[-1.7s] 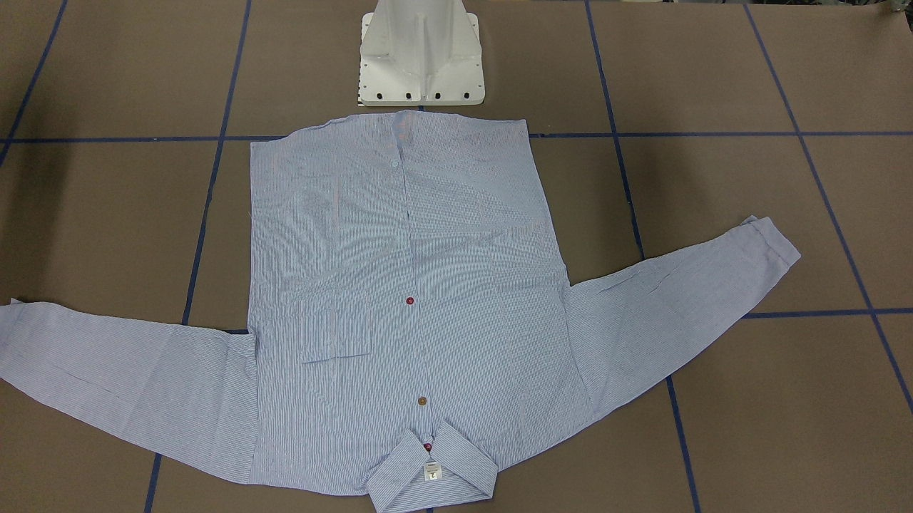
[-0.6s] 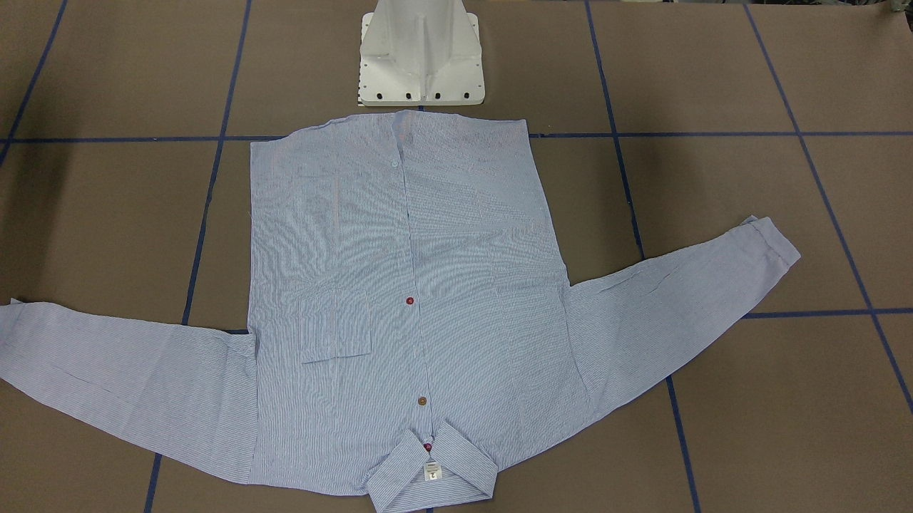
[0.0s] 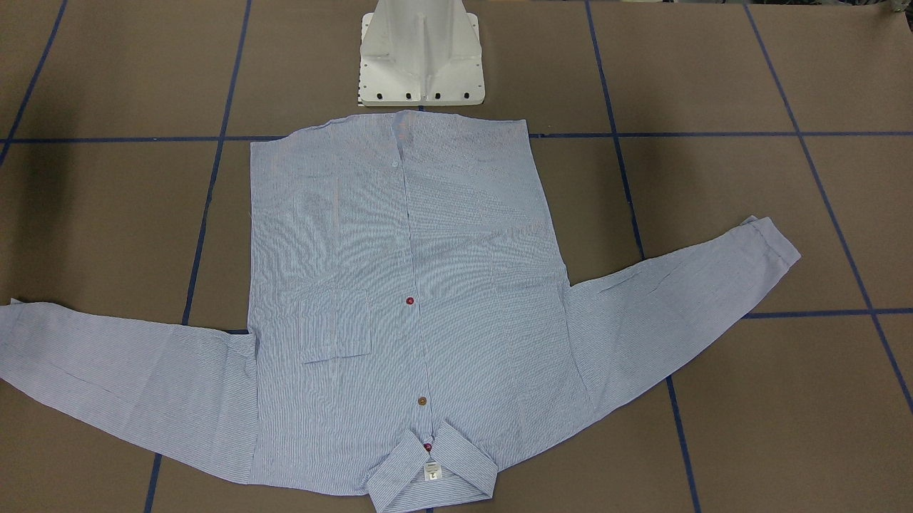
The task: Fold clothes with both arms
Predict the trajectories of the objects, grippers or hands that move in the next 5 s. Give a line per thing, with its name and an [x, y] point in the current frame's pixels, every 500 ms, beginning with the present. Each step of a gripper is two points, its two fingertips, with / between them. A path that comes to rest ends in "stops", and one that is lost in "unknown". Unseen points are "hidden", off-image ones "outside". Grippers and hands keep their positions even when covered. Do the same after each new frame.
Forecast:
light blue striped shirt: [399, 316] [399, 316] [399, 316] [399, 316] [399, 316] [399, 316] [399, 316] [399, 316] [405, 317] [411, 317] [419, 315]
robot's right gripper: outside outside outside outside [0, 342]/outside [0, 346]/outside outside outside outside [89, 352]/[89, 352] [238, 336]/[237, 336]

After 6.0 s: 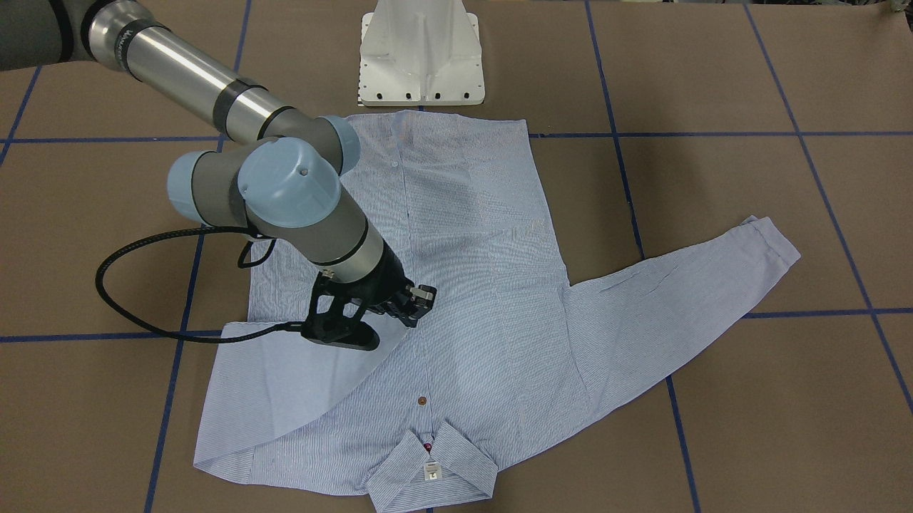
robot's left gripper: outside outside outside outside outside outside outside [901, 263]/[856, 255] [834, 254]/[803, 250] [814, 249]/[787, 246] [805, 249]/[780, 247]
robot's right gripper: [429, 322]/[428, 322] [463, 314]/[462, 314] [482, 311]/[481, 311] [502, 308]/[501, 308] [516, 314]/[516, 314] [549, 316]/[526, 315] [581, 308]/[522, 303] [534, 301]/[479, 297] [509, 301]/[456, 297] [503, 300]/[450, 297] [500, 301]/[448, 297]

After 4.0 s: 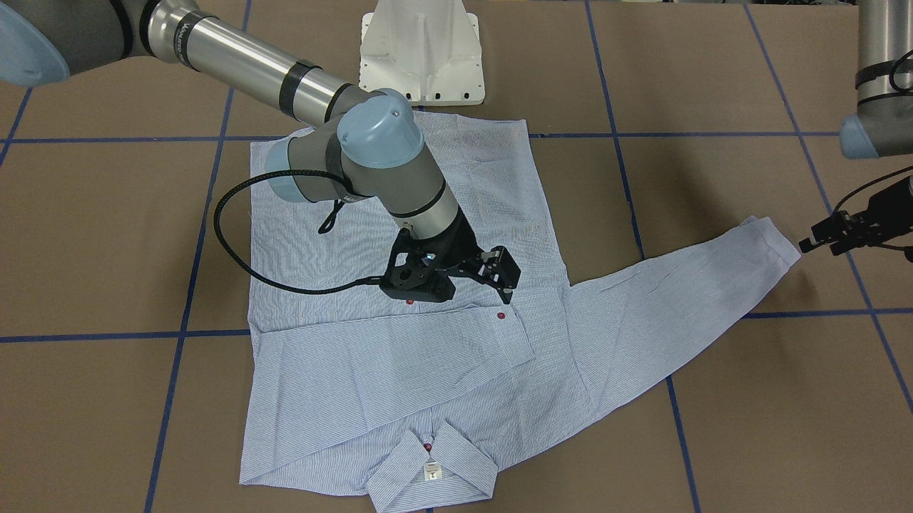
light blue striped shirt: [444, 308] [444, 308] [444, 308] [444, 308] [444, 308] [444, 308] [444, 308] [442, 308] [436, 308] [428, 308] [421, 308]
robot's left gripper: [835, 254]/[804, 250] [814, 249]/[787, 246] [805, 249]/[780, 247] [801, 249]/[778, 247] [798, 249]/[776, 247] [794, 249]/[779, 248] [785, 248]/[785, 248] [766, 246]/[766, 246] [678, 253]/[677, 253] [526, 255]/[526, 255] [434, 278]/[434, 278]
robot's right gripper: [509, 301]/[456, 297] [503, 300]/[451, 297] [500, 301]/[448, 297] [497, 302]/[446, 298] [495, 302]/[444, 298] [495, 302]/[444, 298] [490, 300]/[440, 296] [451, 293]/[402, 290] [328, 304]/[281, 301] [185, 324]/[137, 324] [137, 327]/[90, 326]

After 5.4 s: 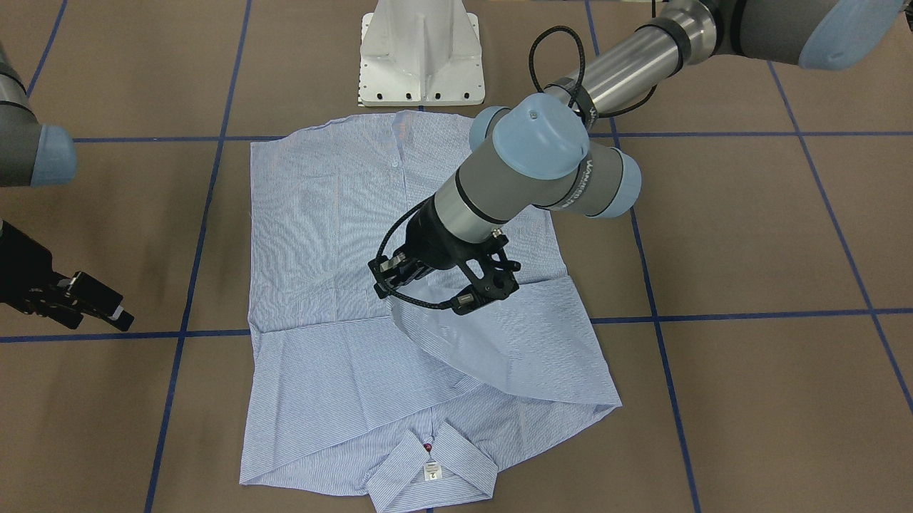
robot's left gripper: [385, 293]/[384, 293] [358, 288]/[358, 288] [337, 290]/[336, 290] [327, 296]/[326, 296] [330, 291]/[306, 296] [357, 272]/[307, 278] [447, 252]/[405, 252] [535, 241]/[493, 233] [548, 239]/[506, 231] [554, 234]/[513, 225] [560, 229]/[519, 219]
robot's right gripper: [129, 326]/[82, 325] [122, 327]/[74, 325] [110, 329]/[63, 327] [99, 331]/[52, 329] [95, 330]/[47, 327] [129, 307]/[85, 303] [195, 237]/[157, 231] [230, 183]/[198, 171] [266, 163]/[236, 150] [272, 156]/[242, 142] [271, 155]/[243, 142]

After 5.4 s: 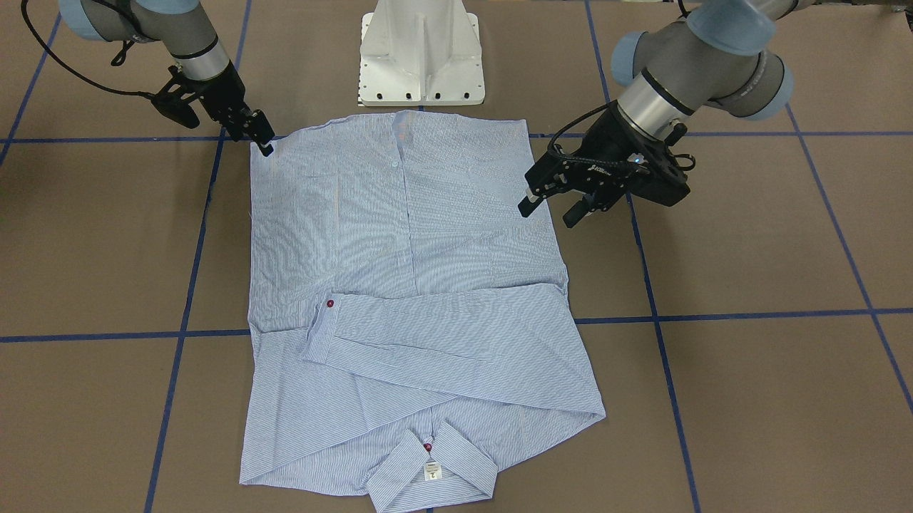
light blue striped shirt: [414, 308] [414, 308] [414, 308] [414, 307] [414, 307] [414, 306] [414, 306] [414, 306] [414, 306] [414, 303] [417, 289]
robot's left gripper: [564, 225]/[523, 214] [565, 224]/[524, 213] [565, 224]/[524, 213] [567, 222]/[527, 211] [580, 182]/[544, 178] [545, 124]/[515, 129] [533, 118]/[507, 128] [528, 120]/[504, 129] [520, 122]/[509, 125] [516, 123]/[515, 123] [528, 97]/[528, 97]
robot's right gripper: [270, 156]/[242, 142] [272, 154]/[247, 142] [264, 152]/[256, 149] [261, 148]/[260, 148] [263, 139]/[262, 139] [262, 139]/[262, 139] [262, 140]/[261, 139] [262, 140]/[261, 140] [261, 140]/[260, 139] [261, 138]/[260, 138] [262, 115]/[261, 115]

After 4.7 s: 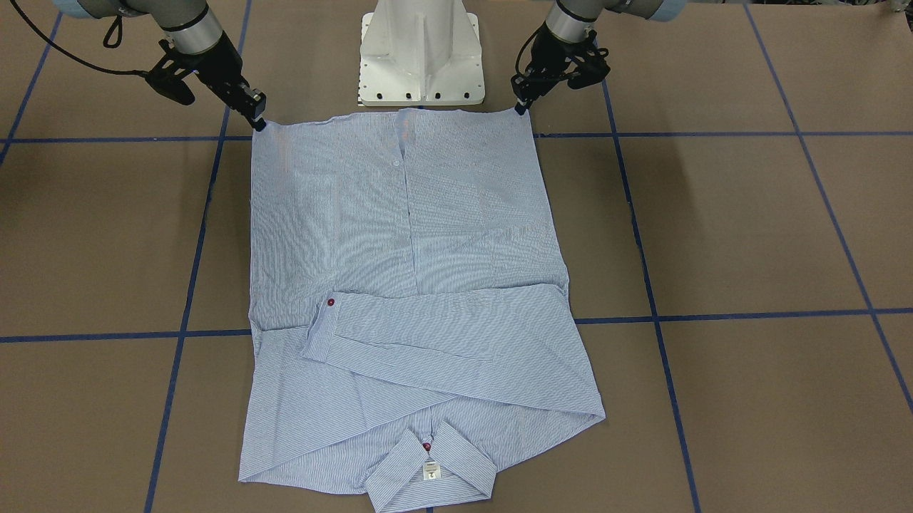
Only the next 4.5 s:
light blue striped shirt: [414, 302] [419, 280] [420, 278] [421, 279] [421, 300] [422, 324] [422, 348] stops
robot's left gripper: [517, 116]/[517, 116] [534, 87]/[534, 87] [539, 76]/[538, 76] [547, 100]/[546, 100] [545, 174]/[545, 174] [588, 245]/[588, 246] [599, 302]/[598, 303] [605, 360]/[604, 360] [642, 382]/[613, 397] [651, 379]/[622, 393]
robot's right gripper: [263, 132]/[262, 132] [263, 105]/[263, 105] [266, 94]/[265, 94] [253, 127]/[252, 127] [249, 197]/[248, 197] [236, 286]/[236, 285] [233, 353]/[232, 352] [241, 393]/[240, 391] [279, 420]/[244, 395] [285, 355]/[242, 328]

